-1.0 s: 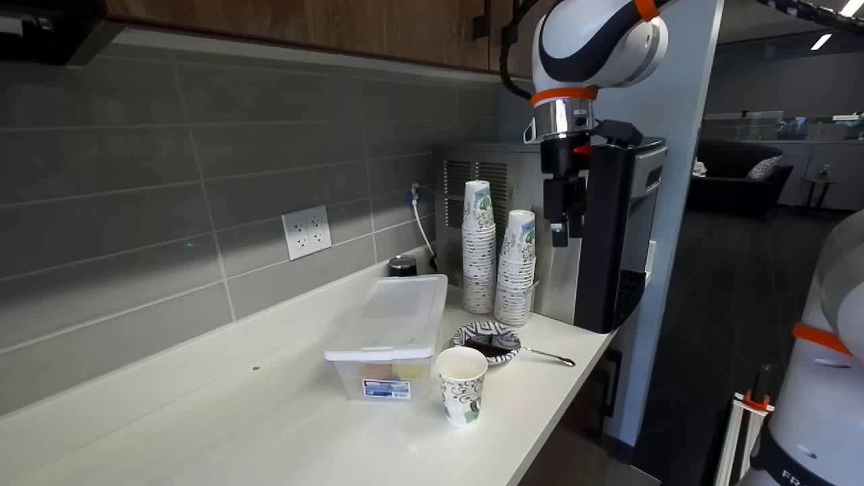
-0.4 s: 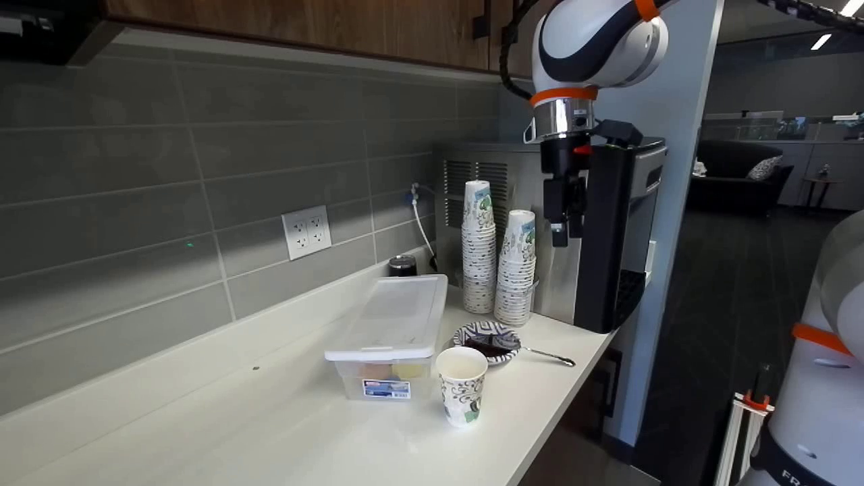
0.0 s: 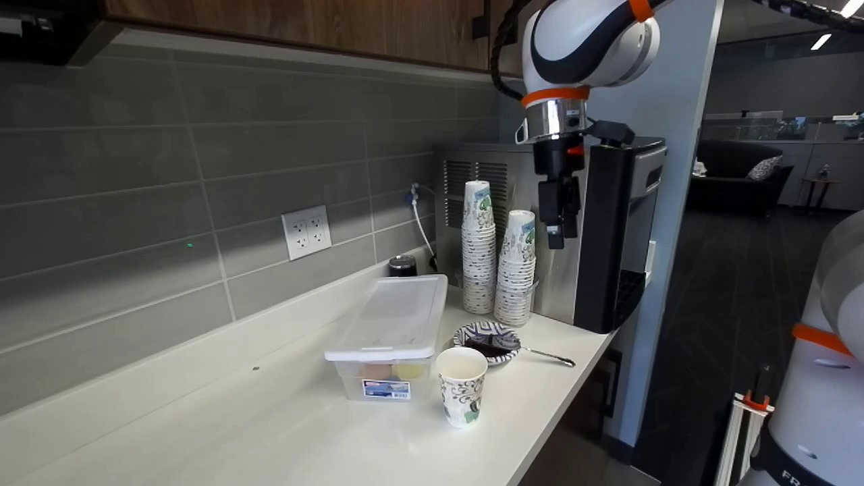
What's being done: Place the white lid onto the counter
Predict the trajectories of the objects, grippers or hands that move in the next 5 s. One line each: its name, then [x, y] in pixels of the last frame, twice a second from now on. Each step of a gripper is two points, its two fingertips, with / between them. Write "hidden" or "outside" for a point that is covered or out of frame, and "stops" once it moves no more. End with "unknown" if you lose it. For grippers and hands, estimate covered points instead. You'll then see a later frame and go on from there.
gripper: [571, 238]/[558, 249] [520, 232]/[515, 256] [473, 249]/[468, 279] [434, 274]/[423, 307] [399, 301]/[387, 337] [398, 317]/[386, 354] [397, 325]/[386, 363] [396, 334]/[389, 354] [395, 333]/[391, 347] [393, 326]/[389, 339] [386, 322]/[383, 338]

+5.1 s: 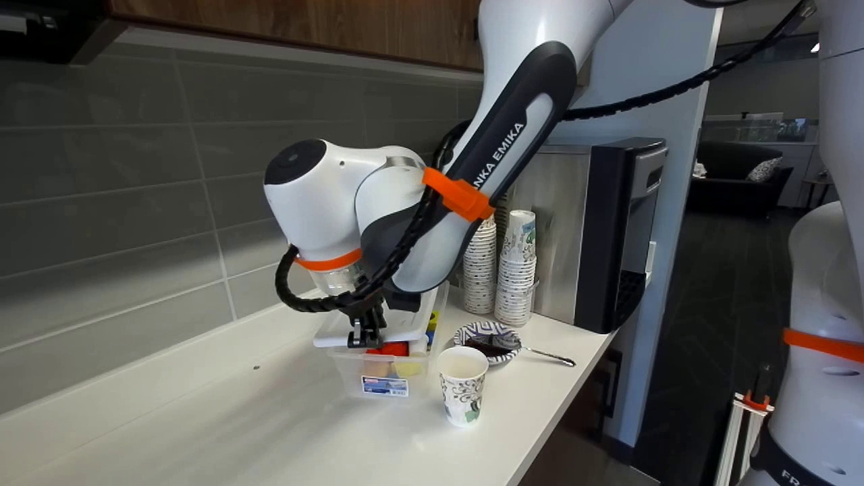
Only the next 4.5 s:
white plastic lid: [382, 305] [352, 330] [323, 354] [304, 383] [301, 402] [302, 410] stops
gripper: [380, 326]/[378, 343] [360, 341]/[359, 359] [335, 373]/[337, 393] [317, 403]/[324, 423] [318, 439]/[329, 458] [325, 467]/[337, 483] [293, 458]/[310, 481] [287, 391]/[310, 437] [324, 310]/[328, 353] [373, 299]/[370, 338]

